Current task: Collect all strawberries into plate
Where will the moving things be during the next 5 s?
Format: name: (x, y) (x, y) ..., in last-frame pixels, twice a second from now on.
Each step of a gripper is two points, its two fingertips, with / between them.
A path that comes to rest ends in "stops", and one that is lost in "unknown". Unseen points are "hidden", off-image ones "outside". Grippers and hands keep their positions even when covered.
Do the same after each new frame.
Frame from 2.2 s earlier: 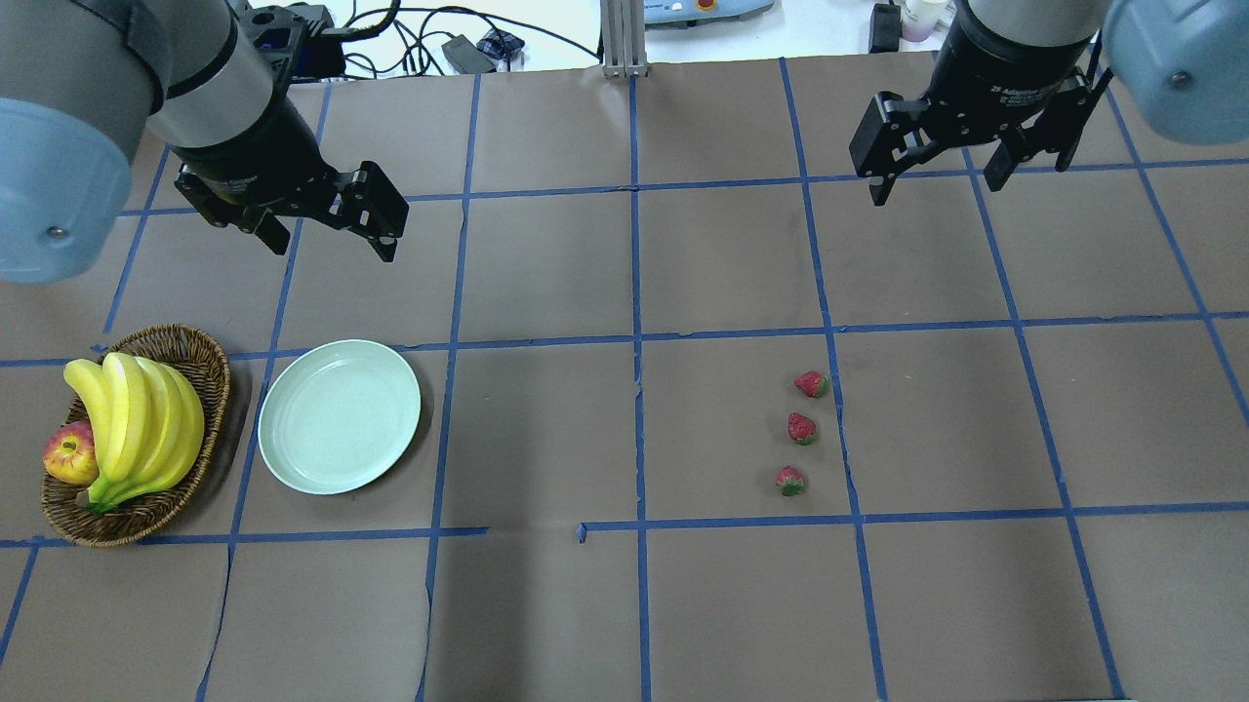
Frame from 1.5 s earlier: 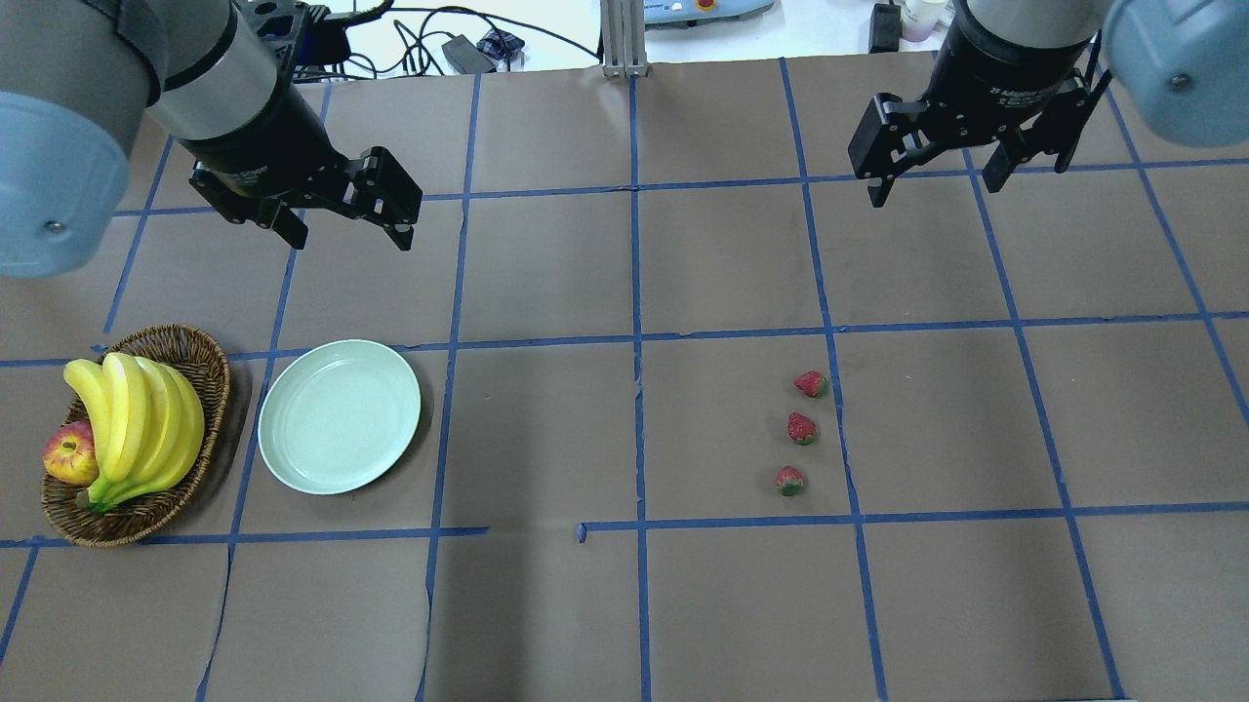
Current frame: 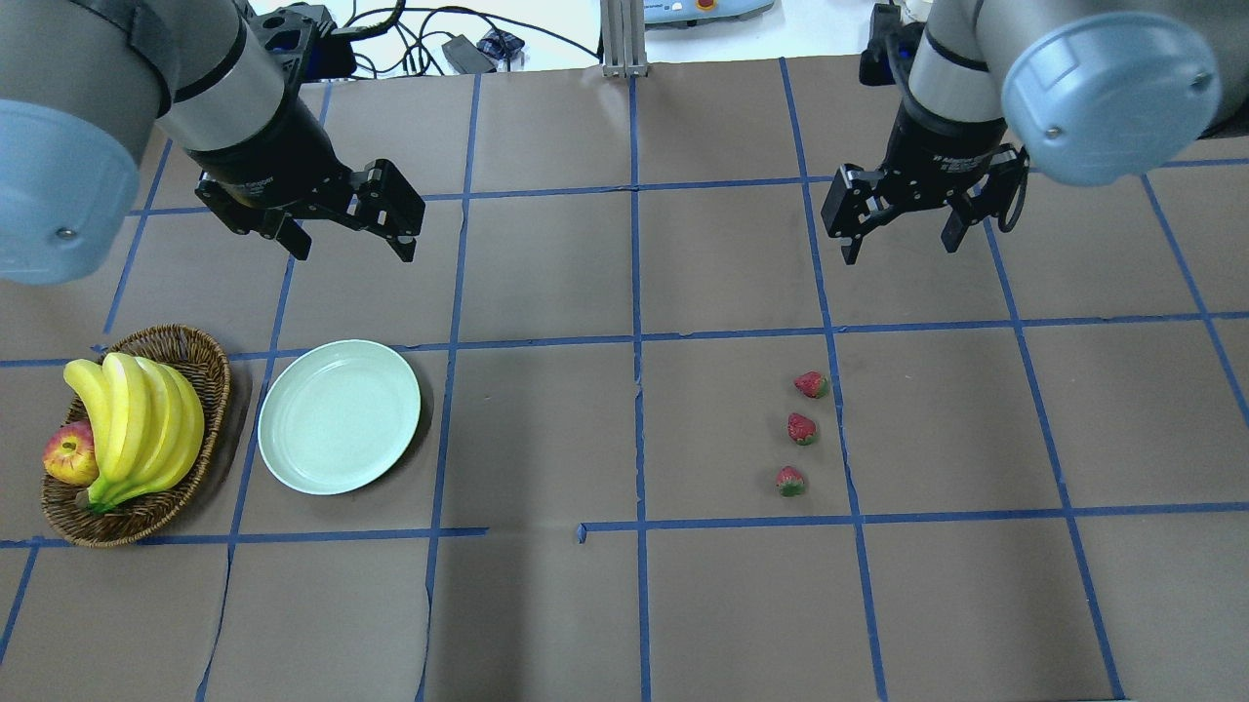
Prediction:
red strawberry: (810, 384) (810, 384) (810, 384) (810, 384) (796, 361) (782, 337) (706, 339) (619, 361) (599, 372) (594, 382) (591, 388)
robot's right gripper: (850, 256)/(942, 245) (809, 325)/(884, 316) (784, 375)/(853, 365) (785, 382)/(847, 372) (801, 380)/(828, 376) (787, 339)/(813, 336) (693, 334)/(719, 334) (605, 352)/(631, 355) (582, 381)/(612, 384) (582, 373)/(652, 376) (694, 356)/(767, 364)

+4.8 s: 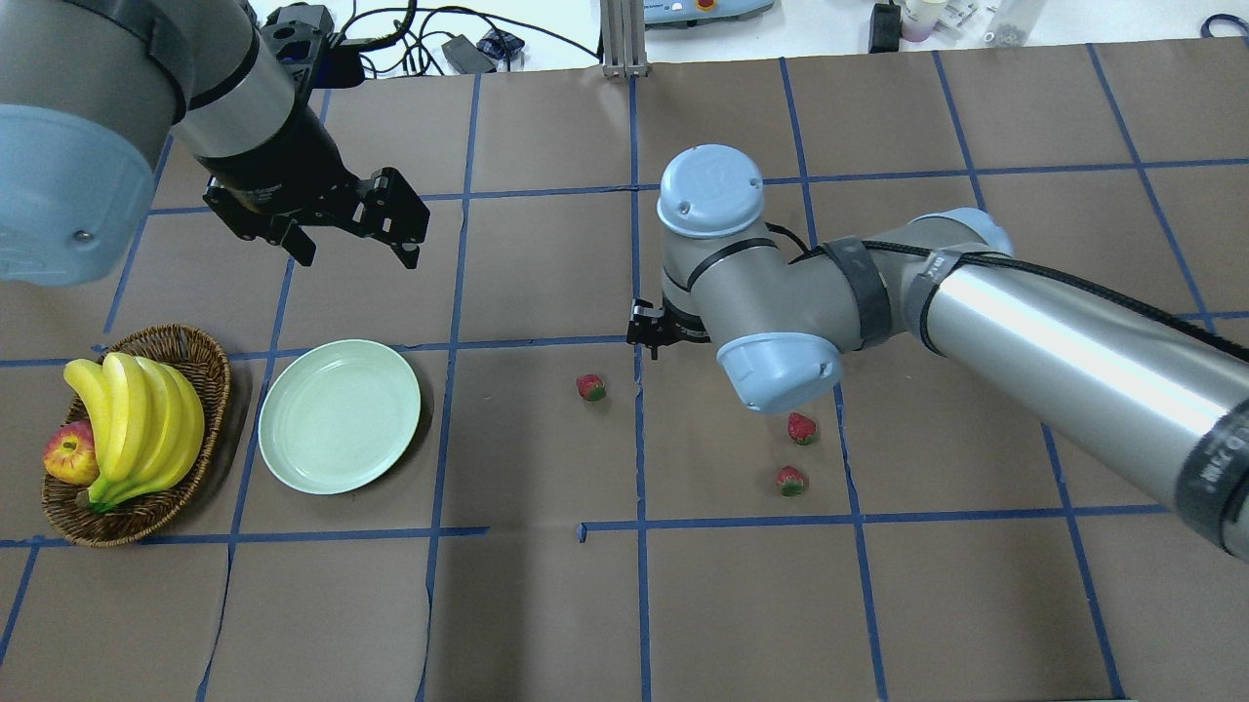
red strawberry: (802, 427) (802, 427) (802, 427) (792, 410) (772, 377) (661, 379) (568, 413) (544, 421) stops
robot's right gripper: (658, 352)/(731, 360) (737, 387)/(810, 390) (759, 418)/(829, 420) (772, 422)/(818, 423) (765, 377)/(789, 379) (654, 369)/(678, 374) (557, 405)/(581, 409) (535, 413)/(560, 417) (536, 395)/(607, 403) (657, 413)/(730, 421) (723, 424)/(793, 432)

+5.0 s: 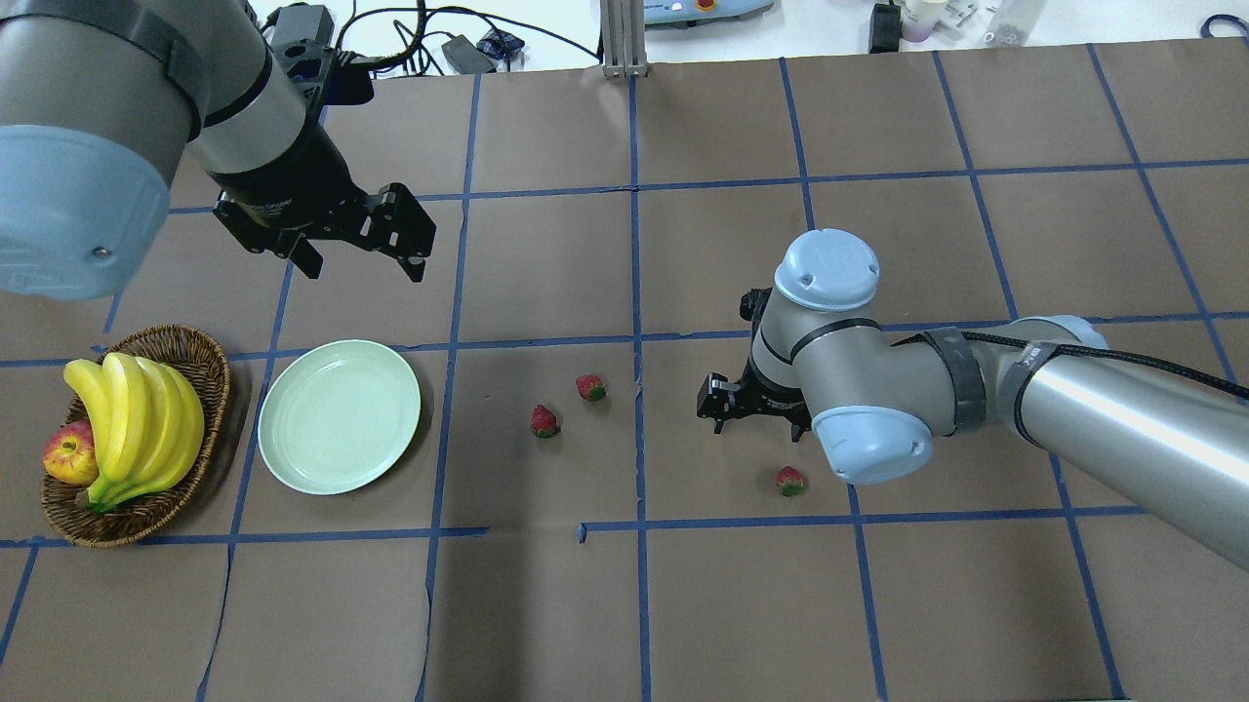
red strawberry: (790, 480) (790, 480) (789, 479) (777, 459) (720, 382) (585, 355) (505, 378) (512, 388) stops
robot's right gripper: (721, 423)/(792, 432) (737, 450)/(809, 456) (749, 469)/(814, 474) (771, 464)/(796, 466) (711, 373)/(735, 377) (560, 343)/(582, 349) (493, 375)/(515, 380) (491, 374)/(527, 382) (515, 337)/(586, 351) (683, 350)/(756, 358) (804, 366)/(880, 364)

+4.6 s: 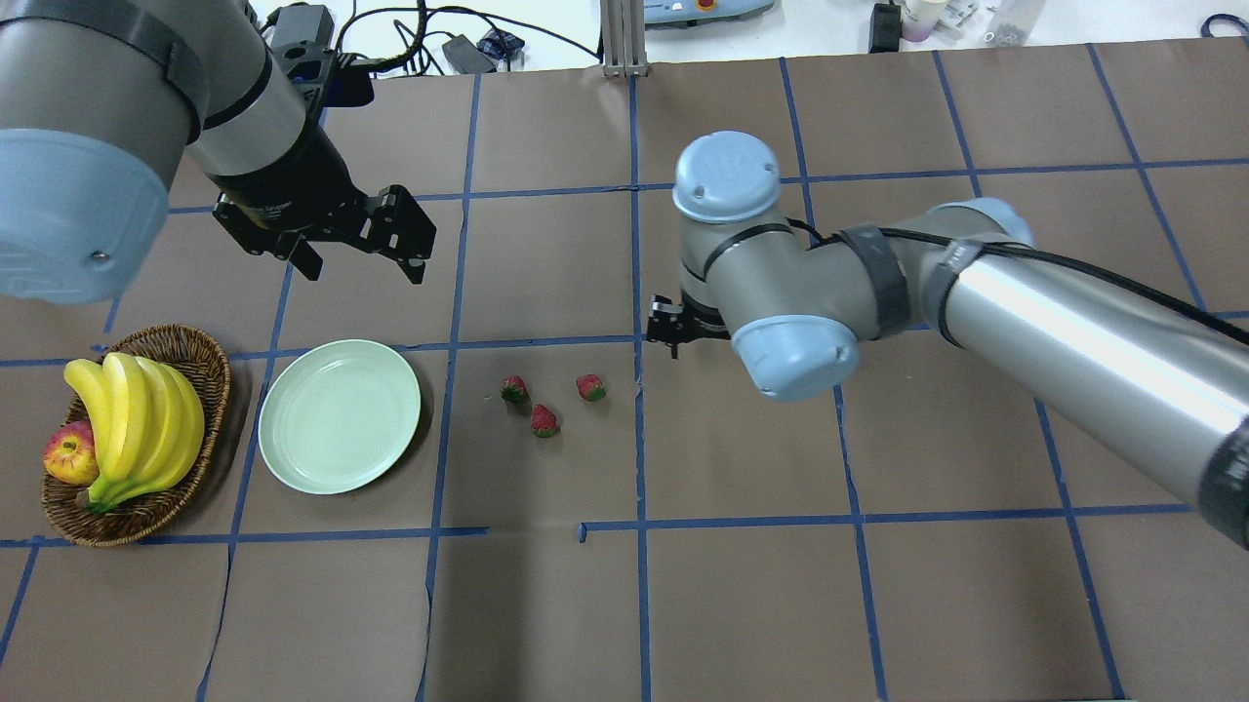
red strawberry: (513, 390) (513, 390) (513, 390) (513, 390) (513, 390) (513, 390) (513, 390) (497, 386) (452, 374) (407, 362) (382, 398)
robot's left gripper: (322, 274)/(417, 275) (323, 274)/(418, 276) (327, 277)/(420, 278) (330, 287)/(423, 288) (351, 298)/(440, 297) (415, 345)/(490, 343) (462, 372)/(530, 367) (482, 382)/(536, 379) (484, 373)/(505, 373) (403, 356)/(425, 358) (361, 390)/(387, 394)
robot's right gripper: (702, 356)/(777, 363) (815, 361)/(891, 357) (883, 261)/(973, 248) (915, 218)/(1021, 205) stops

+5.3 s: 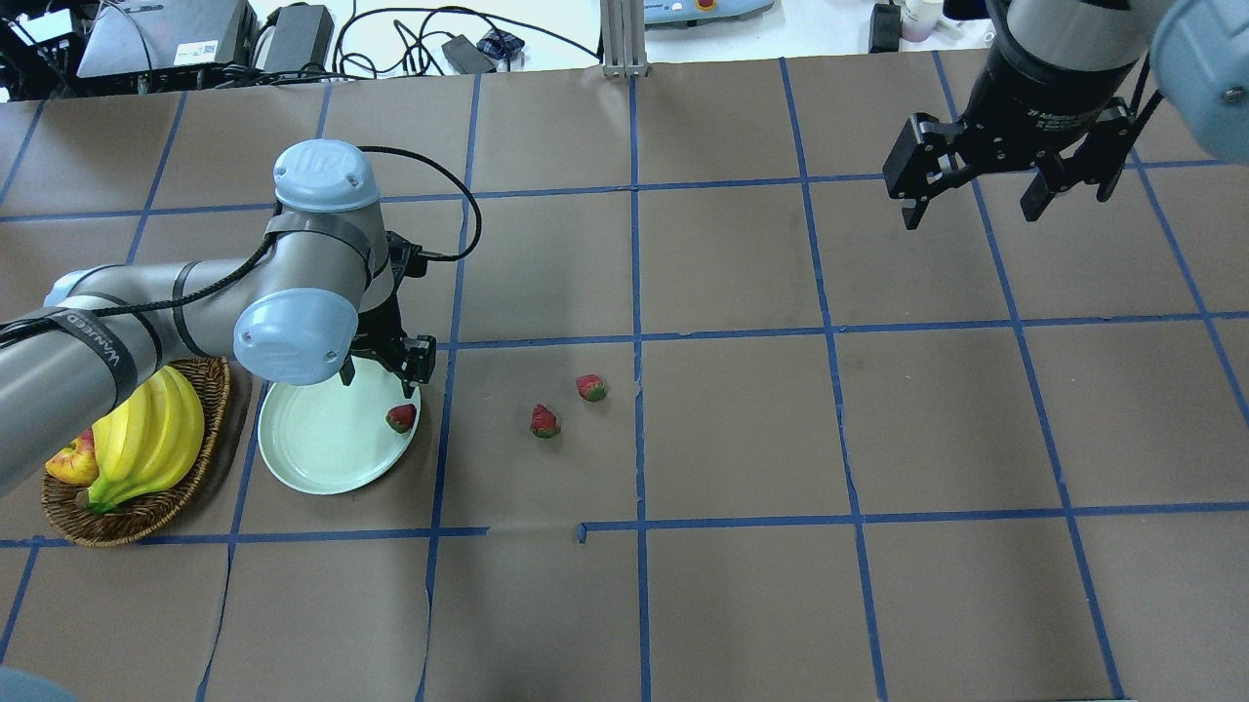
red strawberry: (544, 421) (544, 421) (544, 421) (542, 420) (511, 409) (443, 392) (383, 399) (346, 403) stops
robot's left gripper: (354, 381)/(408, 391) (437, 364)/(509, 368) (500, 404)/(565, 404) (520, 416)/(569, 416) (506, 401)/(529, 403) (381, 378)/(405, 381) (315, 392)/(339, 396) (339, 381)/(402, 391) (470, 366)/(538, 361) (541, 359)/(605, 345) (567, 374)/(621, 364)

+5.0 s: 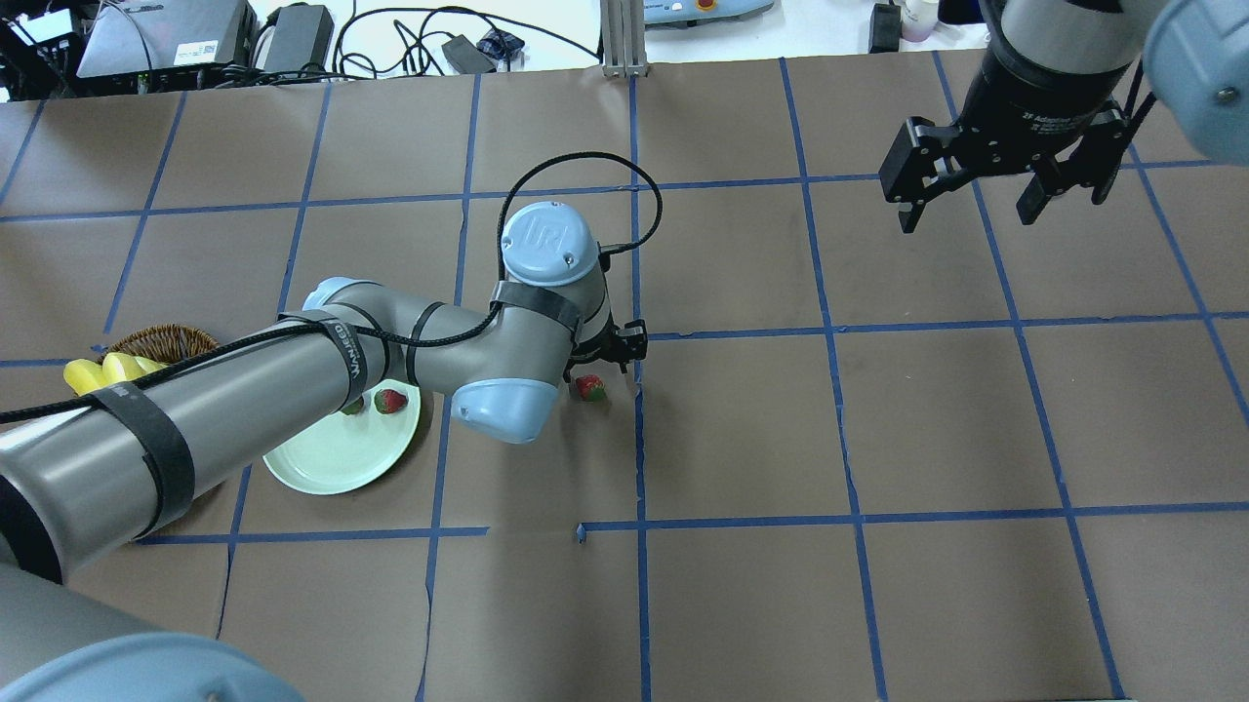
red strawberry: (591, 388) (588, 393) (545, 389) (421, 368) (315, 389) (307, 397) (315, 403) stops
robot's left gripper: (566, 374)/(622, 364) (582, 379)/(593, 378) (552, 378)/(562, 377) (422, 356)/(432, 356) (317, 362)/(328, 364) (278, 348)/(346, 355) (272, 293)/(351, 301) (216, 258)/(309, 267) (243, 234)/(339, 248) (328, 201)/(418, 212) (330, 189)/(420, 198)

